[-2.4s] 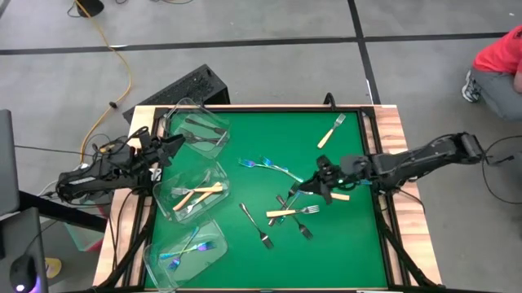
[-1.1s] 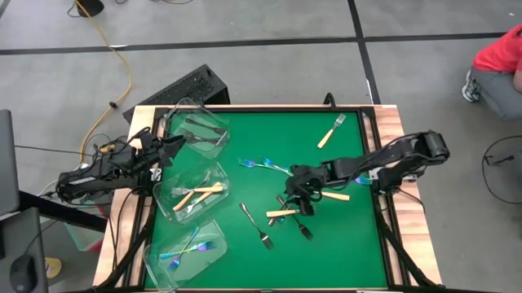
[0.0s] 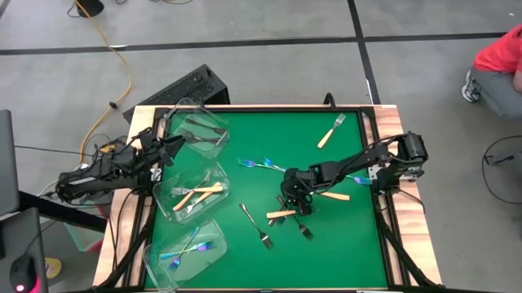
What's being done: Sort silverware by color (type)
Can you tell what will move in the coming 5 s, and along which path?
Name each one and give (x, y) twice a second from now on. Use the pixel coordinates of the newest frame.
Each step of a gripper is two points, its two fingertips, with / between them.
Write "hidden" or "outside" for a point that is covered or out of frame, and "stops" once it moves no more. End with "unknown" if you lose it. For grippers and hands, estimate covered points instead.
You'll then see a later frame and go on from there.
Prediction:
black fork: (283, 206) (282, 199) (279, 196) (274, 193) (264, 183) (250, 168) (250, 166) (253, 166) (261, 179) (266, 187) (267, 187)
robot's right gripper: (289, 204)/(287, 196) (290, 199)/(290, 198) (287, 199)/(287, 198) (279, 193)/(279, 193) (269, 185)/(269, 184) (256, 171)/(256, 171) (255, 169)/(255, 169) (258, 169)/(259, 169) (267, 184)/(268, 184) (274, 192)/(275, 189) (280, 190)/(283, 182)

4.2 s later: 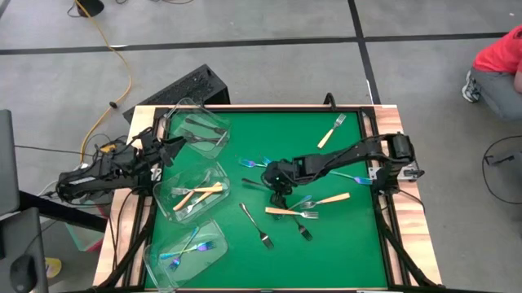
iridescent fork: (347, 176) (347, 176) (347, 176) (347, 176) (347, 176) (335, 171) (334, 171) (333, 171) (318, 171) (287, 165) (266, 162)
robot's right gripper: (270, 188)/(270, 188) (274, 195)/(276, 189) (300, 179)/(303, 172) (336, 180)/(342, 174) (345, 182)/(350, 176) (336, 177)/(342, 171) (333, 177)/(339, 171) (337, 176)/(338, 175) (321, 173)/(321, 173) (283, 171)/(283, 171) (262, 170)/(262, 170)

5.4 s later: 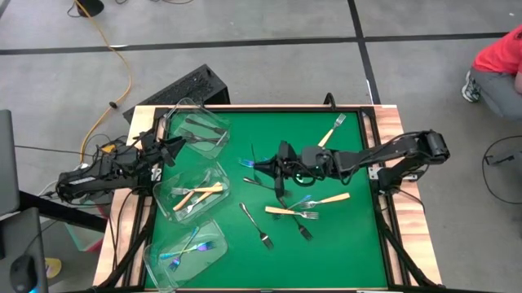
iridescent fork: (255, 165) (242, 163) (202, 188) (193, 207) (194, 225) (195, 242) (193, 246) (191, 251) stops
robot's right gripper: (254, 166)/(254, 166) (246, 164)/(246, 163) (199, 196)/(199, 195) (176, 227)/(176, 227) (193, 250)/(193, 249) (196, 244)/(196, 244) (196, 244)/(196, 241) (197, 244)/(196, 241) (185, 219)/(184, 216) (219, 157)/(219, 154) (281, 139)/(282, 136)

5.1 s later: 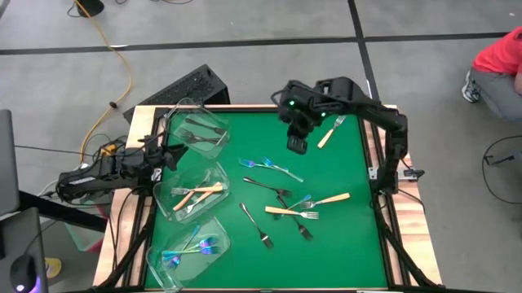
black fork: (268, 187) (268, 187) (268, 187) (268, 187) (268, 187) (268, 186) (264, 181) (248, 165) (224, 138) (200, 110) (195, 107)
robot's left gripper: (183, 146)/(187, 148) (178, 139)/(182, 140) stops
robot's right gripper: (287, 138)/(288, 136) (307, 171)/(307, 169) (283, 192)/(284, 188) (270, 196)/(274, 185) (271, 193)/(274, 184) (276, 186)/(276, 184) (274, 185)/(275, 185) (256, 176)/(256, 176) (236, 154)/(236, 154) (208, 117)/(208, 116) (203, 92)/(203, 92)

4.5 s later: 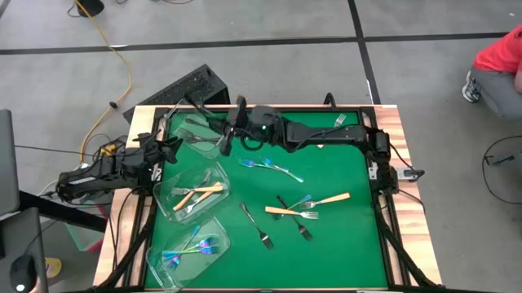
black fork: (200, 110) (195, 107) (190, 105) (189, 107) (195, 121) (197, 124) (197, 126) (199, 127) (202, 127) stops
robot's right gripper: (208, 117)/(208, 116) (203, 92)/(203, 92) (186, 102)/(187, 102) (195, 117)/(195, 117) (202, 126)/(202, 126) (204, 129)/(204, 129) (205, 133)/(205, 133) (205, 134)/(205, 133) (203, 133)/(204, 131) (202, 129)/(204, 124) (203, 104)/(206, 99)

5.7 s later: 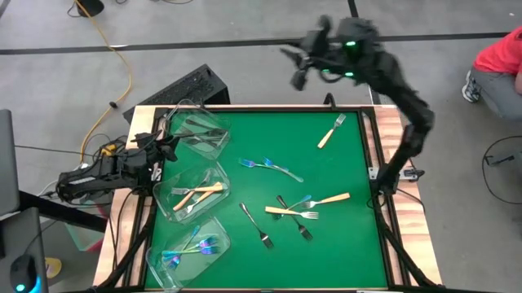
robot's right gripper: (280, 50)/(284, 42) (339, 87)/(344, 82) (341, 107)/(348, 104) (345, 131)/(352, 130) (329, 131)/(335, 134) (328, 137)/(333, 140) (327, 132)/(335, 137) (326, 132)/(334, 138) (327, 139)/(333, 143) (330, 142)/(332, 143) (320, 145)/(323, 145)

